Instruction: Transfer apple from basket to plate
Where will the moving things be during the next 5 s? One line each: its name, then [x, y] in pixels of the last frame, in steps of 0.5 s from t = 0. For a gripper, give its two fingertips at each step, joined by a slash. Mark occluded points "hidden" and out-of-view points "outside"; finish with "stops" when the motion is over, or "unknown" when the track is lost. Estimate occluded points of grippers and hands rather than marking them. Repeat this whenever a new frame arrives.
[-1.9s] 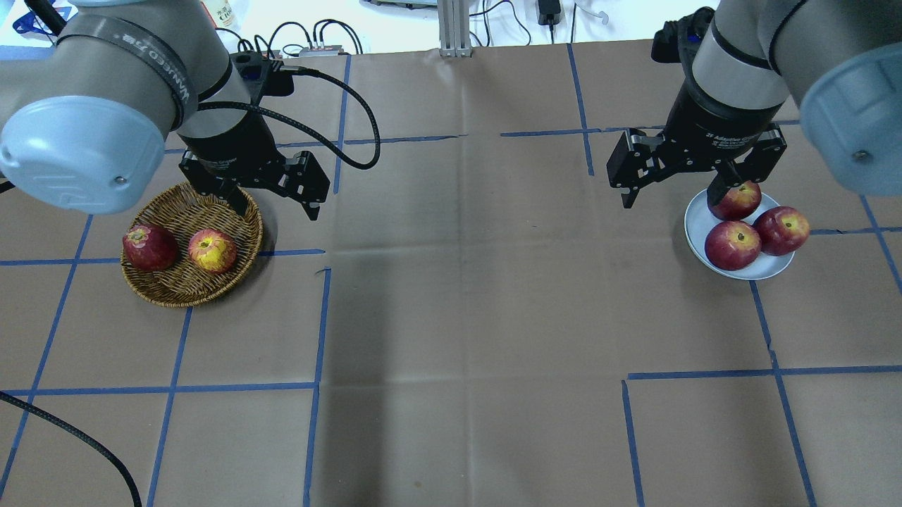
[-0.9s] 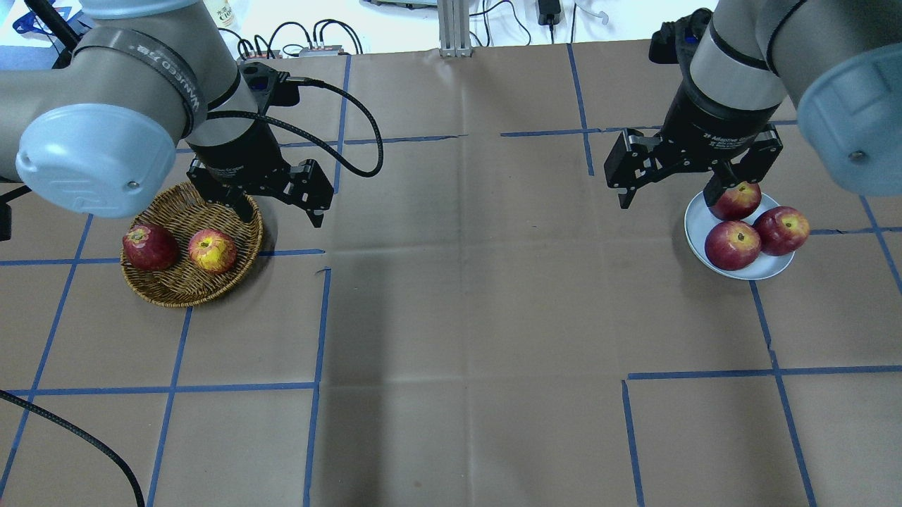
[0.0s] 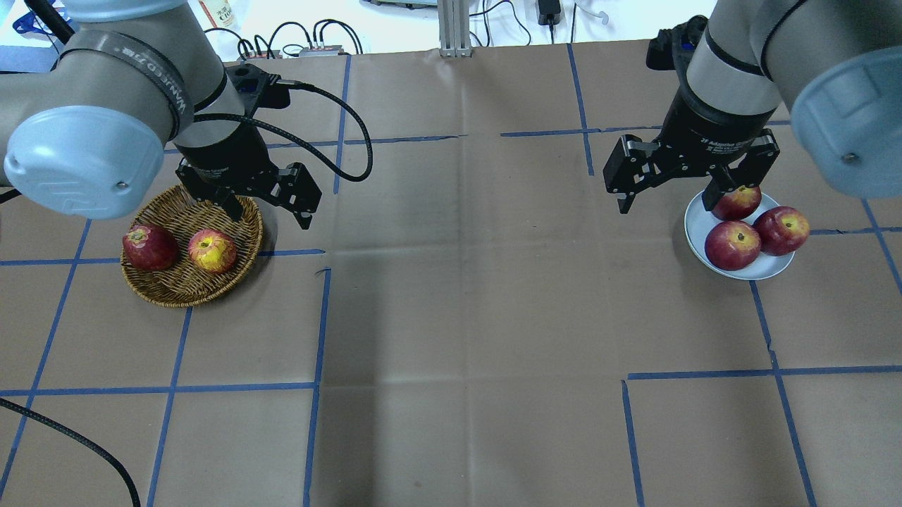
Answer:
red-yellow apple: [211, 251] [211, 251] [211, 251] [211, 251] [211, 251] [211, 251] [211, 252] [209, 241] [280, 217] [394, 207] [443, 221]
robot's left gripper: [240, 215]/[303, 222] [200, 223]/[255, 233] [183, 229]/[230, 244] [188, 220]/[227, 240] [189, 224]/[224, 246] [192, 237]/[226, 257] [200, 242]/[229, 259] [203, 233]/[225, 245] [270, 206]/[297, 216] [385, 198]/[415, 206] [432, 221]/[460, 228]

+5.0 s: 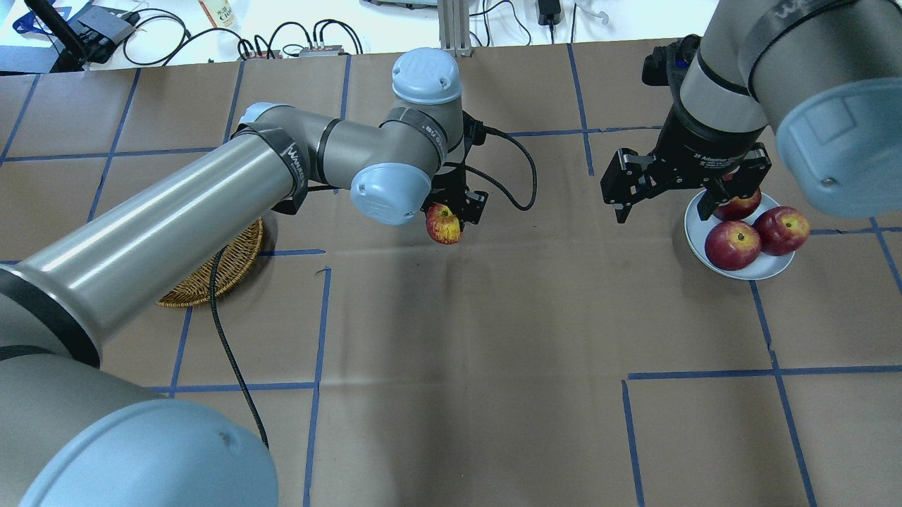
red-yellow apple: [445, 223] [452, 226] [459, 230] stops
robot's left gripper: [433, 222]/[460, 230] [437, 229]/[464, 237] [446, 227]/[473, 234] [445, 226]/[477, 235] [434, 202]/[482, 214] [348, 172]/[405, 179] [248, 182]/[316, 190] [188, 181]/[261, 192] [181, 182]/[253, 192] [186, 188]/[257, 198] [188, 192]/[259, 201]
robot's right gripper: [623, 215]/[698, 214] [623, 215]/[698, 214] [623, 215]/[698, 214] [623, 215]/[698, 214] [623, 214]/[698, 212] [622, 202]/[698, 201] [605, 187]/[679, 187] [512, 173]/[578, 175] [445, 186]/[503, 190] [433, 205]/[486, 209] [436, 227]/[485, 231]

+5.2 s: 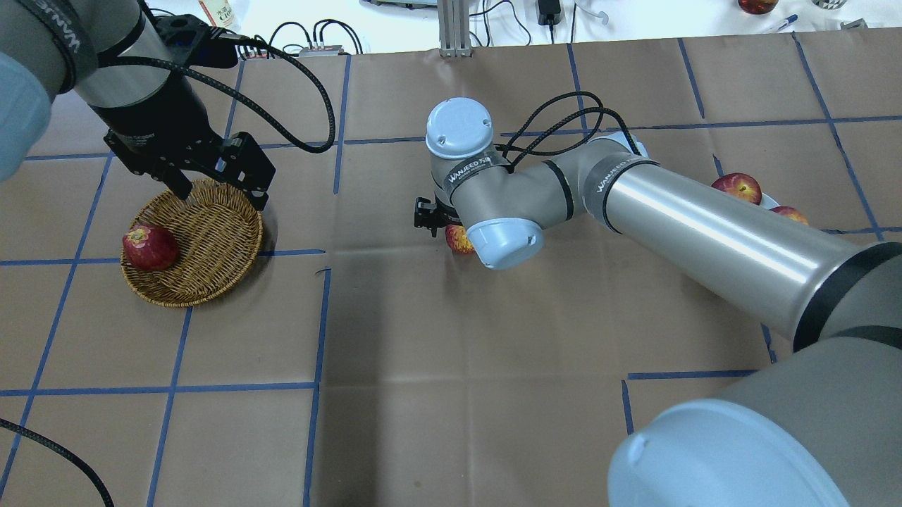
red-yellow apple: [464, 231] [464, 232] [465, 232] [468, 206] [528, 166] [617, 149] [790, 166] [789, 199] [780, 206] [774, 206] [769, 206]
robot's right gripper: [438, 230]/[487, 235] [444, 229]/[491, 232] [449, 229]/[483, 232] [452, 207]/[482, 209] [503, 167]/[538, 167] [648, 148]/[685, 144] [767, 169]/[801, 163] [764, 205]/[795, 199] [755, 208]/[785, 202] [749, 208]/[779, 202] [741, 198]/[791, 188]

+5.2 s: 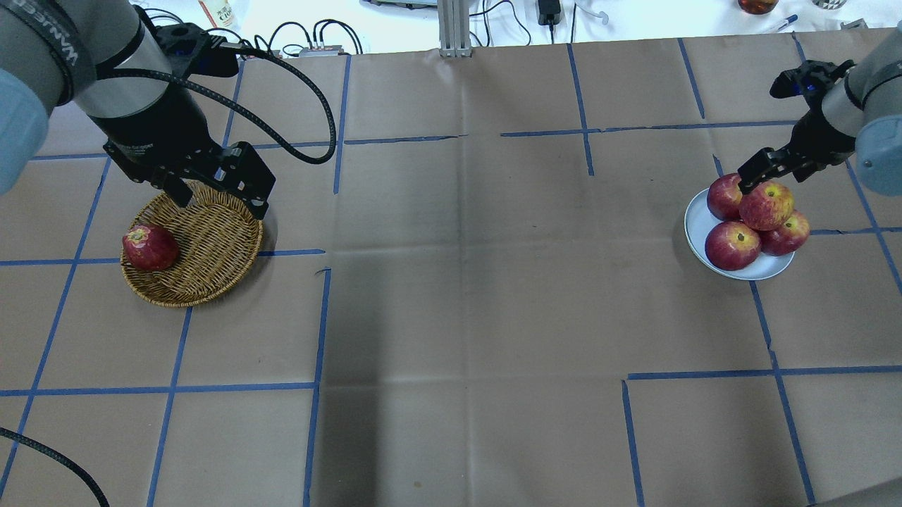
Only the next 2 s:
robot's right gripper: [745, 184]/[797, 173] [742, 142]/[803, 132] [666, 149]/[743, 145] [625, 189]/[702, 183] [633, 186]/[710, 178]

